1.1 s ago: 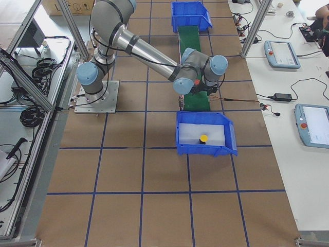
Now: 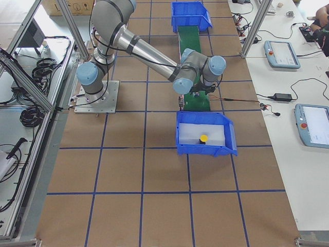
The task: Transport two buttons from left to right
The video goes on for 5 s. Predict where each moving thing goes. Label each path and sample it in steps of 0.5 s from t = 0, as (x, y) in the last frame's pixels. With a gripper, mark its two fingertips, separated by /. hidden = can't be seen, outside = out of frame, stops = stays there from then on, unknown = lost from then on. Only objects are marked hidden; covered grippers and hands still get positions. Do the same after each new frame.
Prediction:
red push button: (196, 92) (197, 94) (198, 95) (199, 95) (203, 107) (207, 121) (208, 128) stops
robot gripper: (191, 95)/(207, 95) (191, 95)/(207, 95) (192, 96)/(205, 96) (195, 97)/(203, 97) (199, 109)/(206, 109) (204, 123)/(210, 123) (205, 130)/(212, 130) (204, 131)/(211, 131) (201, 117)/(212, 116) (196, 93)/(214, 92) (187, 57)/(205, 61)

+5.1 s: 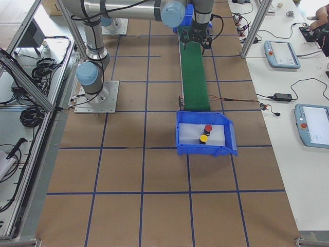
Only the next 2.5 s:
robot gripper: (185, 49)/(203, 54) (185, 39)/(196, 45) (186, 28)/(190, 36) (187, 27)/(189, 36) (189, 29)/(191, 38) (190, 31)/(193, 41)

